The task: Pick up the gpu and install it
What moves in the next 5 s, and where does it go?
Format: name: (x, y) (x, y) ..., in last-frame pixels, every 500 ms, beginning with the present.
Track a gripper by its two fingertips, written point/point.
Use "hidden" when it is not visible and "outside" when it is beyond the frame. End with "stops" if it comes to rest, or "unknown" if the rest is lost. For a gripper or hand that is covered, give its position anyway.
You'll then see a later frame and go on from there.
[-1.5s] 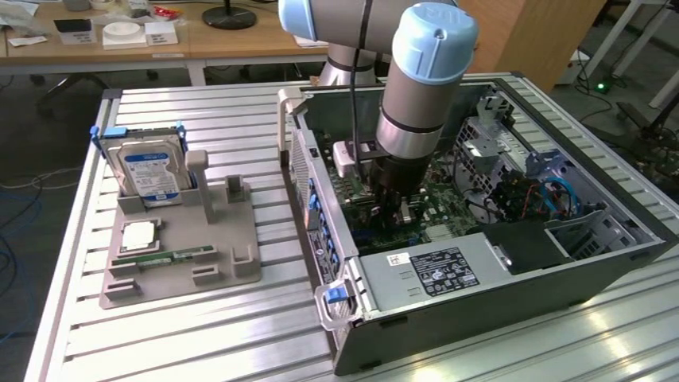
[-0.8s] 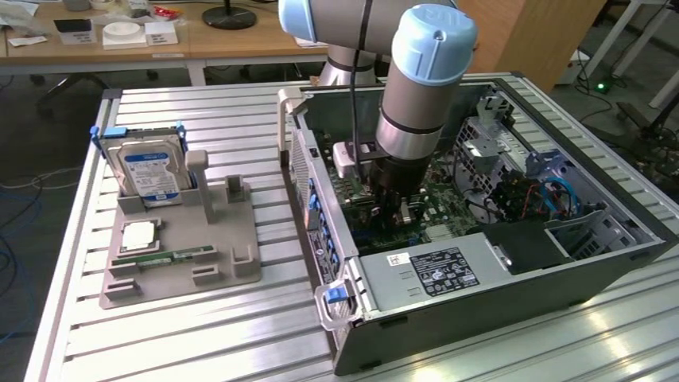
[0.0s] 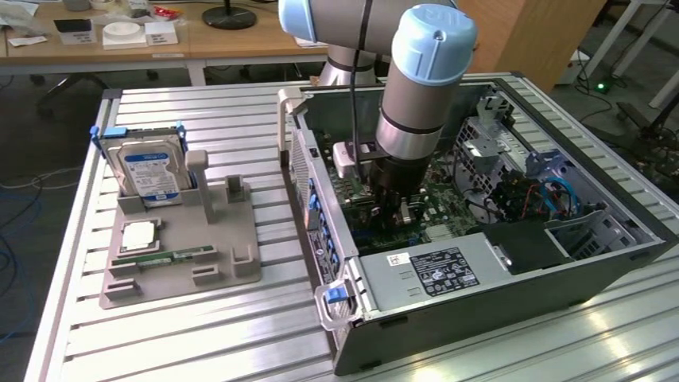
gripper: (378, 222)/(382, 232) (379, 222)/(382, 231) (379, 222)/(382, 231) (378, 219)/(383, 233) (378, 219)/(383, 232) (380, 213)/(386, 227) (383, 207)/(388, 220) (385, 200)/(391, 214) (388, 194)/(393, 207) (389, 190)/(395, 204) (391, 194)/(393, 200)

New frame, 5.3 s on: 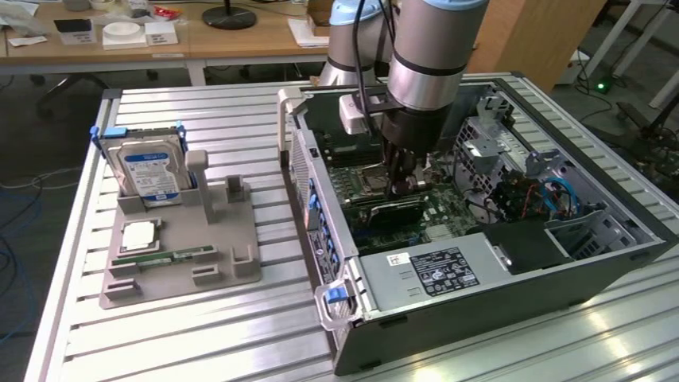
gripper: (392, 197)/(392, 197) (392, 197)/(392, 197) (392, 197)/(392, 197) (392, 197)/(392, 197) (388, 197)/(388, 198) (377, 199)/(377, 199) (368, 201)/(368, 201) (364, 202)/(364, 202) (364, 202)/(364, 202) (363, 205)/(363, 205) (362, 208)/(362, 208)

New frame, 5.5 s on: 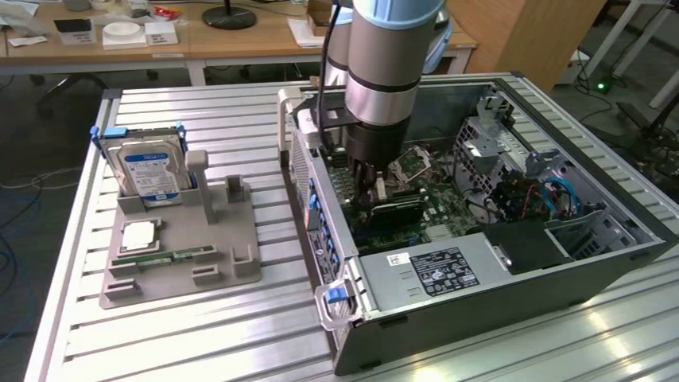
gripper: (360, 208)/(360, 208) (358, 210)/(358, 210) (357, 209)/(357, 209) (358, 200)/(359, 201) (362, 200)/(362, 200) (371, 199)/(372, 200) (372, 202)/(372, 202) (372, 204)/(372, 204) (372, 205)/(372, 205) (372, 201)/(373, 201) (372, 199)/(372, 199)

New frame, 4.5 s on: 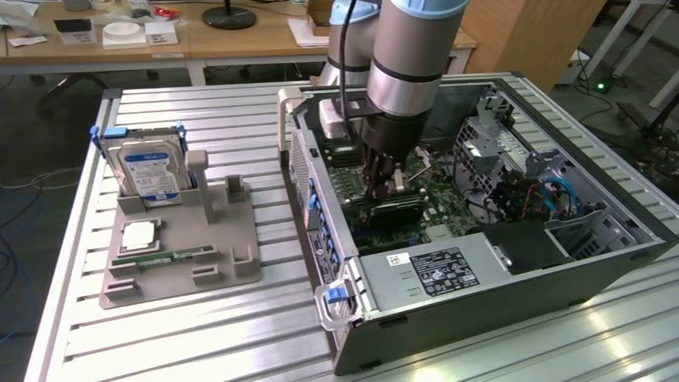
gripper: (372, 201)/(373, 201) (372, 199)/(372, 199) (363, 198)/(363, 199) (358, 199)/(358, 199) (355, 203)/(355, 203) (352, 208)/(353, 208) (348, 212)/(349, 212) (345, 215)/(345, 215) stops

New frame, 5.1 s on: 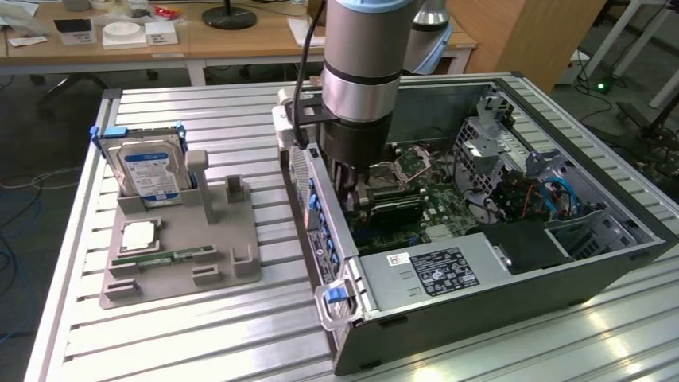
gripper: (342, 215)/(342, 215) (350, 214)/(350, 214) (352, 213)/(352, 214) (352, 210)/(352, 211) (352, 205)/(352, 205) (350, 201)/(350, 201) (344, 202)/(344, 202) stops

